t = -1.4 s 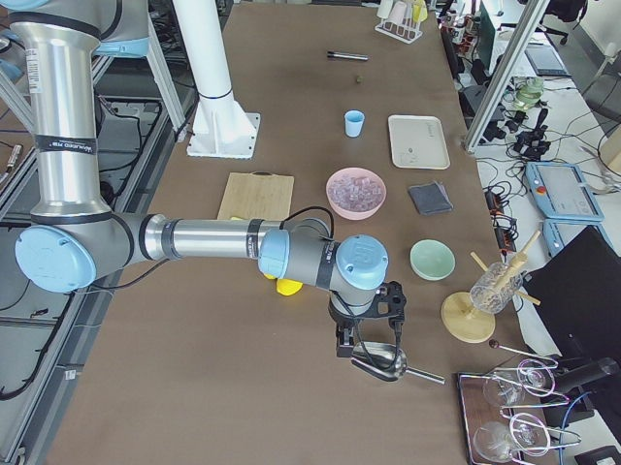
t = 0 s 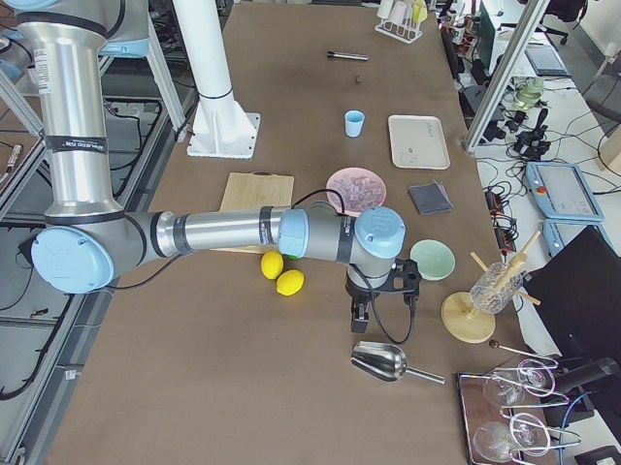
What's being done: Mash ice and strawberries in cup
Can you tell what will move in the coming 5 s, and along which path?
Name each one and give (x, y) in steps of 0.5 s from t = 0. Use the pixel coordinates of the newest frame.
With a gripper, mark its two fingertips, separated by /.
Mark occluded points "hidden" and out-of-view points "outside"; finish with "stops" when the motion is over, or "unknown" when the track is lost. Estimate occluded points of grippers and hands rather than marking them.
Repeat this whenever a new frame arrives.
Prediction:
robot's right gripper: (357, 287)/(356, 323) (365, 238)/(370, 268) (363, 210)/(371, 237) (362, 185)/(367, 208) (357, 178)/(362, 198) (352, 185)/(356, 201) (356, 189)/(360, 204) (363, 188)/(367, 203) (364, 193)/(368, 208) (363, 198)/(365, 208) (364, 199)/(365, 204)

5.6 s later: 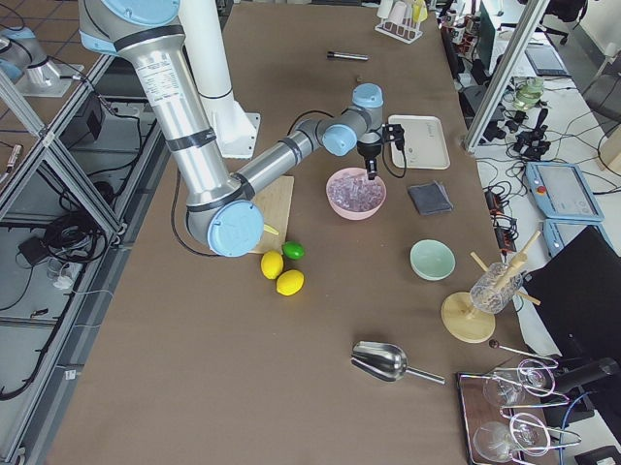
clear ice cube: (372, 180) (362, 149) (353, 117) hidden hidden hidden hidden hidden hidden hidden hidden
robot's right gripper: (370, 174)/(371, 180) (366, 137)/(365, 143) (359, 110)/(357, 115) (357, 105)/(355, 110) (359, 98)/(352, 113) (359, 112)/(355, 130) (364, 146)/(364, 166) (363, 171)/(365, 190) (361, 179)/(362, 197) (348, 182)/(350, 198) (341, 187)/(343, 198)

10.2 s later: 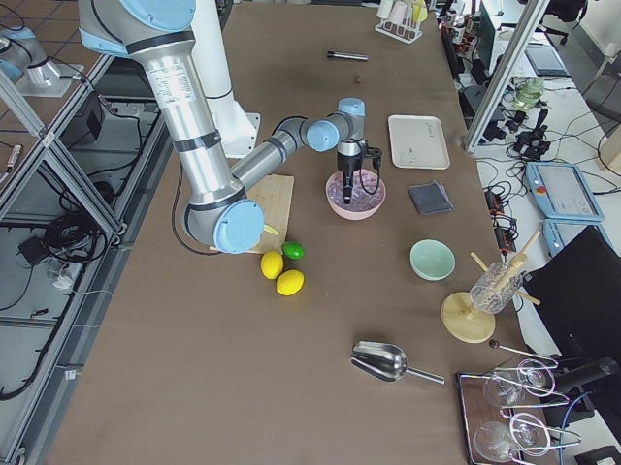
robot's right gripper: (347, 197)/(347, 203) (348, 196)/(347, 200) (347, 192)/(347, 199) (344, 192)/(343, 199) (343, 195)/(343, 199) (345, 195)/(345, 196) (346, 190)/(346, 191) (342, 185)/(342, 194) (339, 189)/(340, 197) (340, 193)/(340, 200) (340, 196)/(340, 200)

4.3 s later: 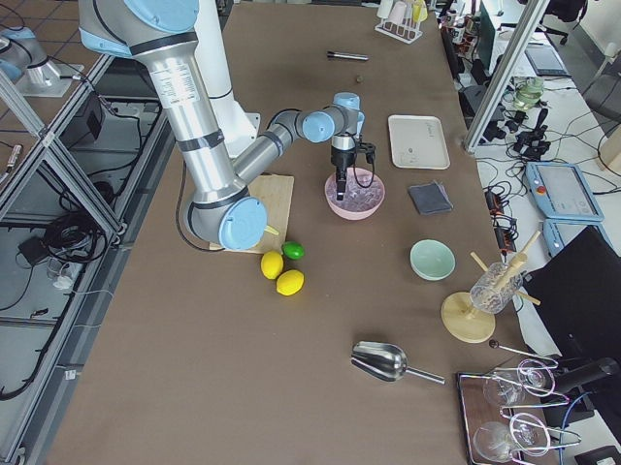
clear ice cube: (341, 201) (343, 198) (346, 196) (349, 187) (353, 159) (358, 132) (361, 112) hidden hidden hidden hidden
robot's right gripper: (339, 192)/(340, 200) (340, 195)/(340, 200) (341, 196)/(341, 199) (352, 183)/(352, 186) (367, 138)/(367, 143) (365, 109)/(364, 113) (366, 106)/(365, 111) (367, 105)/(365, 110) (362, 105)/(360, 110) (356, 105)/(352, 120) (358, 121)/(355, 139)

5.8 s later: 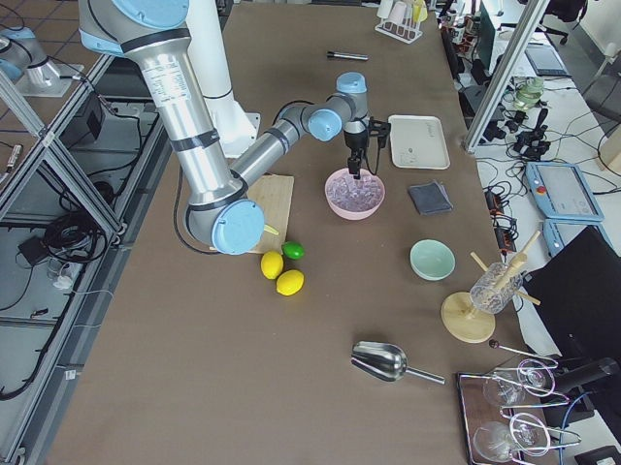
clear ice cube: (348, 199) (348, 199) (348, 199) (348, 199) (348, 199) (348, 199) (348, 199) (348, 199) (352, 188) (358, 172) (362, 159)
robot's right gripper: (364, 162)/(357, 179) (371, 172)/(357, 188) (363, 177)/(347, 191) (356, 181)/(343, 192) (355, 185)/(345, 193) (355, 186)/(347, 193) (357, 189)/(349, 196) (358, 193)/(350, 199) (357, 194)/(351, 199) (358, 189)/(355, 192) (366, 144)/(363, 148)

